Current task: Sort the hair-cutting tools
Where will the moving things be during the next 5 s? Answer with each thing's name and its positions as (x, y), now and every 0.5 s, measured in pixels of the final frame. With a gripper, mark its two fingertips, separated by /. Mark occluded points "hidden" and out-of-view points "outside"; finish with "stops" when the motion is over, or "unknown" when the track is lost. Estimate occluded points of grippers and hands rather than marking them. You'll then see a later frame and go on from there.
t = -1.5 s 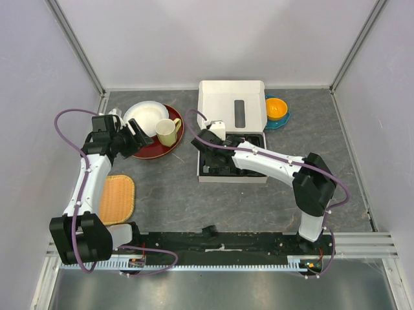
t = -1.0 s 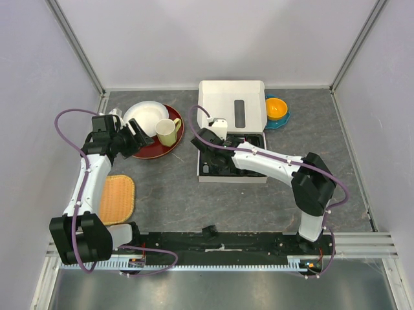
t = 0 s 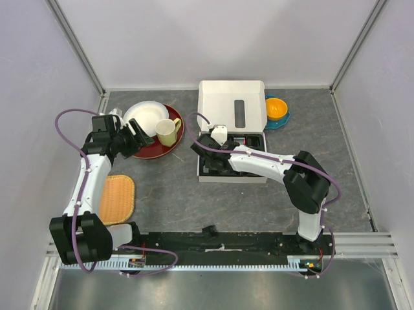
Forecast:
robot's right gripper: (215, 163)/(215, 163) (214, 162)/(216, 162) (217, 157)/(224, 152) (215, 157)/(218, 150) (215, 160)/(217, 155) (215, 164)/(217, 159) (215, 164)/(216, 160) (215, 163)/(215, 163) (214, 161)/(214, 161) (213, 159)/(213, 159) (217, 156)/(217, 156)

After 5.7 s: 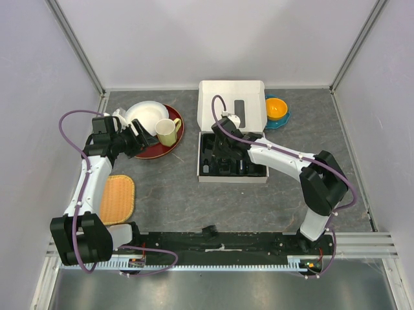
robot's right gripper: (214, 152)/(214, 152) (214, 153)/(214, 153) (214, 157)/(214, 157) (215, 159)/(215, 159) (214, 160)/(214, 160) (213, 161)/(215, 161) (214, 161)/(215, 161) (214, 161)/(214, 161) (213, 161)/(213, 161) (204, 142)/(210, 142) (196, 200)/(208, 189)

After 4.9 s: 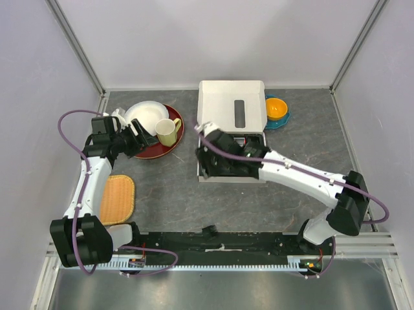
black clipper comb attachment: (210, 231) hidden hidden (217, 231) (218, 231) (220, 231) (220, 232) (220, 228) (219, 209) hidden hidden
robot's right gripper: (200, 172)/(210, 167) (205, 240)/(215, 222) (207, 241)/(216, 222) (207, 225)/(216, 213) (204, 221)/(219, 207) (211, 230)/(225, 220) (211, 230)/(227, 220) (213, 229)/(223, 224) (214, 190)/(225, 187) (218, 151)/(229, 151) (219, 147)/(230, 147)

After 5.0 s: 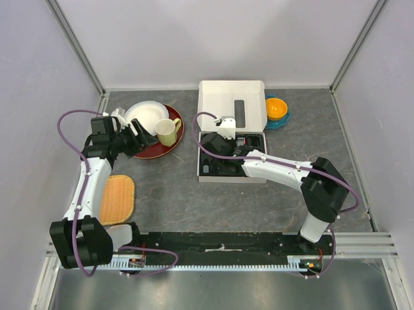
robot's right gripper: (219, 147)/(229, 147) (221, 153)/(231, 153) (221, 158)/(232, 157) (221, 159)/(232, 159) (215, 152)/(231, 151) (225, 153)/(230, 154) (225, 161)/(226, 161) (225, 148)/(231, 149) (227, 160)/(229, 160) (226, 164)/(227, 164) (225, 158)/(229, 158)

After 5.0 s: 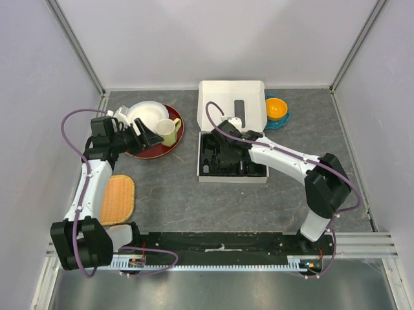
white hair clipper box with hinged lid: (232, 132) (232, 132) (232, 132) (232, 132) (233, 131) (234, 130) (235, 131) (236, 131) (237, 133) (236, 140) (236, 148)
robot's left gripper: (152, 145)/(162, 139) (165, 125)/(175, 120) (188, 99)/(197, 94) (199, 100)/(209, 95) (200, 103)/(204, 102) (203, 104)/(203, 104) (199, 108)/(199, 108) (203, 109)/(203, 109) (201, 106)/(213, 108) (190, 97)/(207, 99) (168, 92)/(187, 91)
robot's right gripper: (225, 158)/(228, 158) (254, 116)/(271, 121) (261, 106)/(275, 112) (251, 103)/(265, 109) (253, 105)/(264, 109) (262, 97)/(273, 101) (279, 93)/(289, 101) (271, 102)/(279, 109) (263, 101)/(268, 108) (256, 103)/(259, 108) (257, 106)/(259, 110)

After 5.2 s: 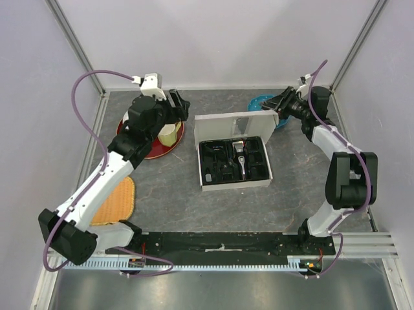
white hair clipper box with hinged lid: (235, 150) (235, 150) (235, 151) (236, 152) (236, 155) (236, 158) (236, 158) (236, 163) (235, 165) (231, 162) (229, 158)
robot's left gripper: (170, 104)/(188, 102) (179, 128)/(194, 125) (183, 134)/(196, 132) (186, 137)/(197, 136) (186, 139)/(197, 137) (185, 142)/(196, 140) (180, 127)/(193, 123) (190, 149)/(203, 145) (196, 156)/(207, 152) (198, 145)/(209, 141) (195, 140)/(208, 136)
robot's right gripper: (260, 104)/(263, 108) (276, 111)/(281, 116) (275, 126)/(280, 130) (270, 132)/(273, 135) (268, 136)/(272, 139) (276, 133)/(281, 136) (254, 117)/(267, 124) (252, 135)/(266, 141) (250, 143)/(265, 150) (247, 139)/(261, 147) (253, 129)/(271, 136)

